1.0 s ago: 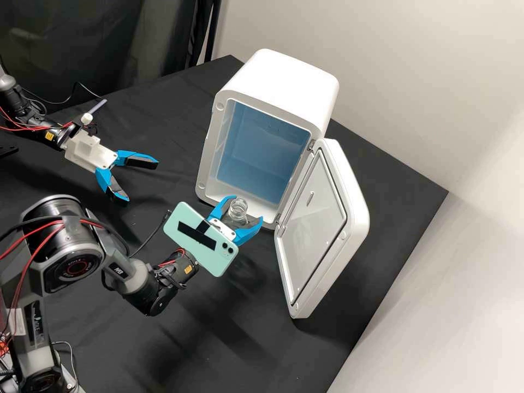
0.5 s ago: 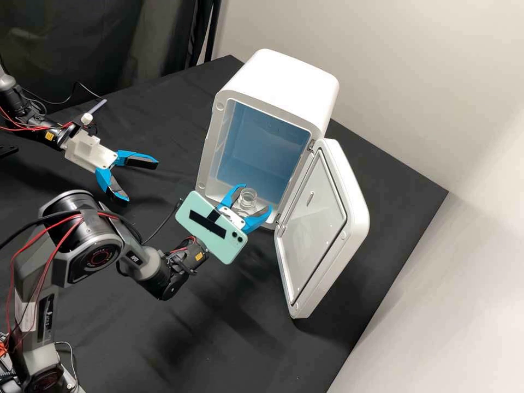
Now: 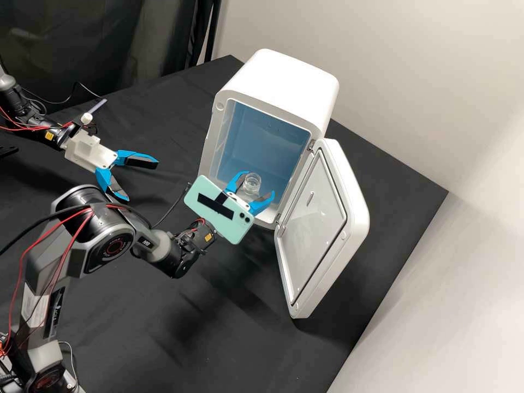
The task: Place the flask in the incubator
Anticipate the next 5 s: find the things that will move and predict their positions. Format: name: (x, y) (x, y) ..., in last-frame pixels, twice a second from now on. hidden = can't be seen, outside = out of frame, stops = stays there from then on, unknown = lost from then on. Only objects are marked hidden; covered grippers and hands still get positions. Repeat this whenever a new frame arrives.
clear glass flask: (249, 191) (249, 180) (255, 173) (260, 165) (261, 154) (263, 147) (266, 145) (262, 152) (255, 164) stops
robot's right gripper: (261, 203) (262, 191) (268, 186) (273, 176) (271, 167) (276, 160) (277, 161) (272, 164) (265, 175) stops

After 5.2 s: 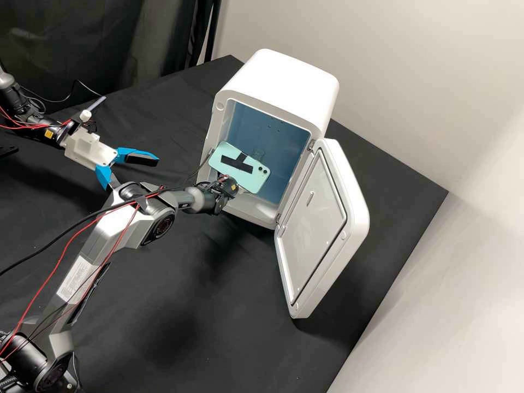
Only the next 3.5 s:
robot's right gripper: (263, 178) (266, 180) (266, 181) (265, 182) (265, 182) (264, 185) (260, 189) (253, 188)

